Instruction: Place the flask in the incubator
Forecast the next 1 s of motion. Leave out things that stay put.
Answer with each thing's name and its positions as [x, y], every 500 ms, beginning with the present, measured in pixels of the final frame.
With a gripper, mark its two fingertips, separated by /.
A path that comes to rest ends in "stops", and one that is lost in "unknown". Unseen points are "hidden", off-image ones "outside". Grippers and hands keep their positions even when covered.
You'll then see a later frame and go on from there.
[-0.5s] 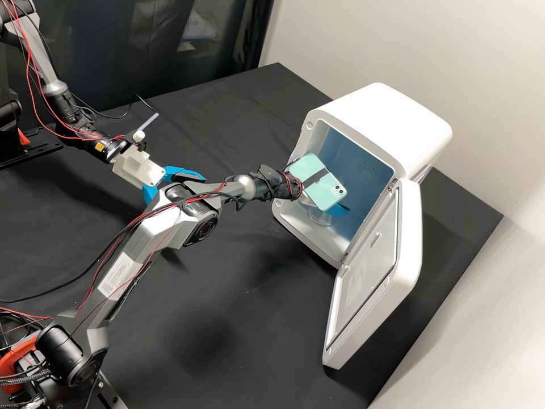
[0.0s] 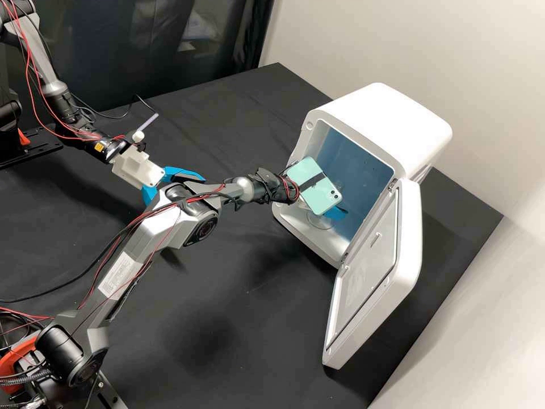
robot's right gripper: [343, 215]/[327, 194] [344, 224]/[319, 193] [342, 228]/[317, 197]

